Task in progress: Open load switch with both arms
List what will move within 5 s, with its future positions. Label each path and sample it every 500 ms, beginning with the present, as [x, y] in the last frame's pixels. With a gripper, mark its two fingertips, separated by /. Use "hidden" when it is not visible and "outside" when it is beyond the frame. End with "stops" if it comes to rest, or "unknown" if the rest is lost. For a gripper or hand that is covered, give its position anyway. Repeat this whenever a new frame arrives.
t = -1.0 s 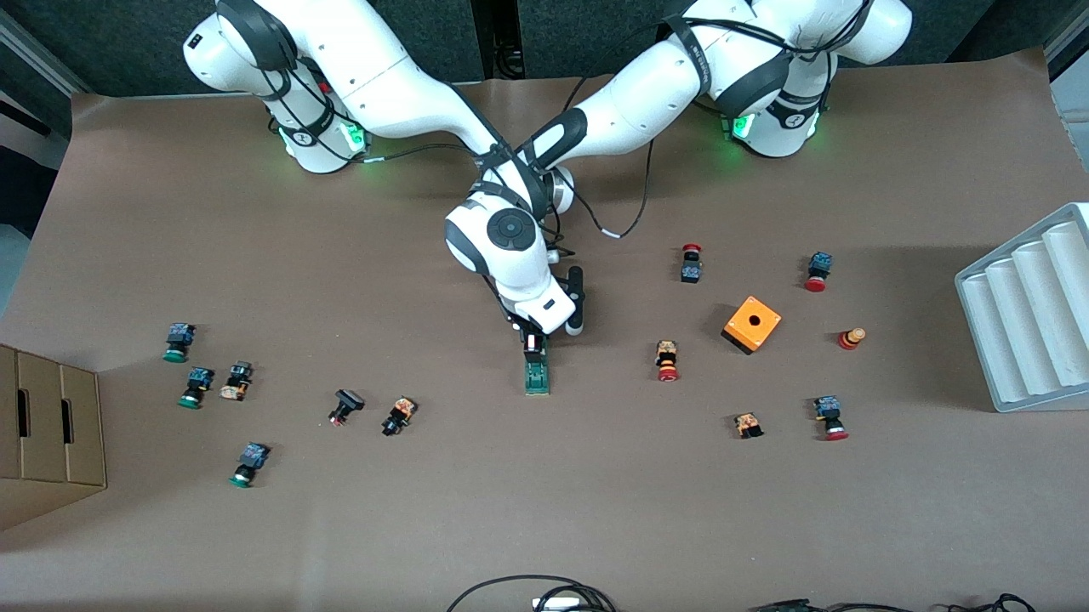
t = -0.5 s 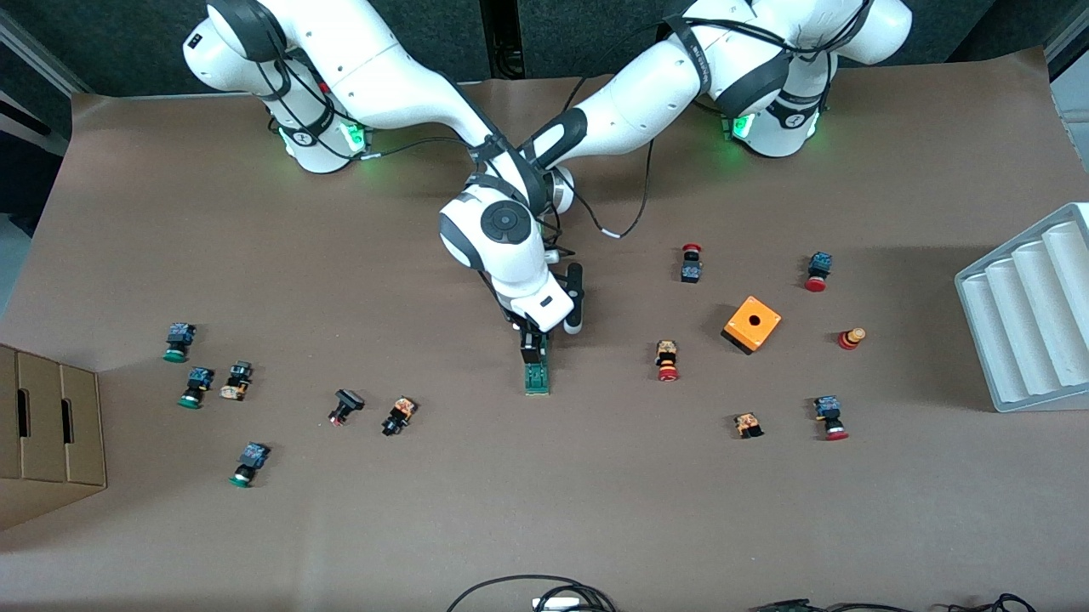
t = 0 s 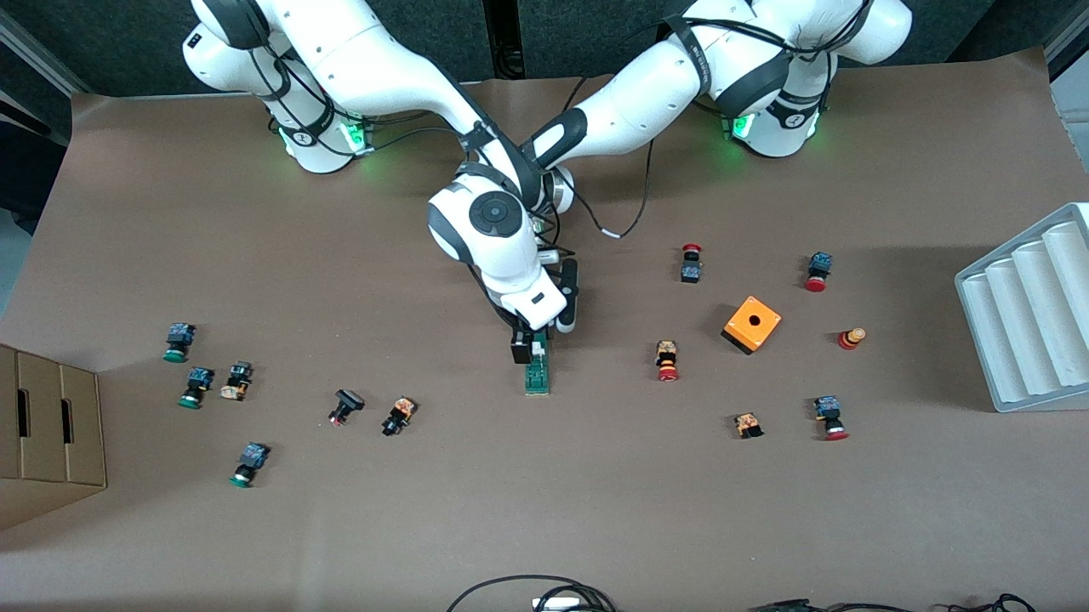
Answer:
robot's left gripper: [525, 345]/[547, 343] [524, 345]/[549, 342] [516, 342]/[558, 336] [518, 340]/[560, 333] [517, 322]/[558, 310] [519, 305]/[558, 296] [534, 306]/[572, 303] [553, 306]/[594, 314] [586, 316]/[638, 333] [679, 319]/[741, 335] [776, 312]/[846, 324]
robot's right gripper: [529, 358]/[533, 316] [505, 358]/[518, 314] [484, 360]/[505, 315] [441, 365]/[472, 319] [396, 373]/[435, 331] [356, 362]/[402, 328] [289, 353]/[335, 327] [264, 343]/[316, 322] [210, 343]/[267, 325] [165, 329]/[227, 313] [150, 320]/[212, 305]

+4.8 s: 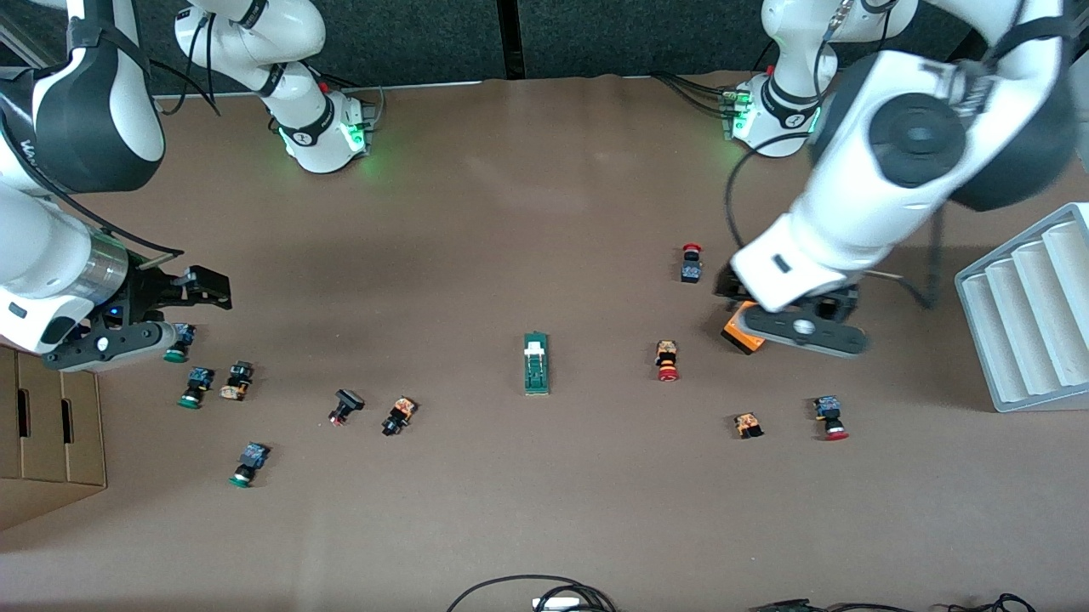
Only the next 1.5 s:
robot's left gripper: [732, 308]/[799, 323] [834, 305]/[908, 317] [890, 280]/[962, 285] [884, 269]/[955, 273]
robot's right gripper: [165, 321]/[226, 305] [128, 318]/[192, 306] [104, 317]/[165, 309] [109, 304]/[171, 295]

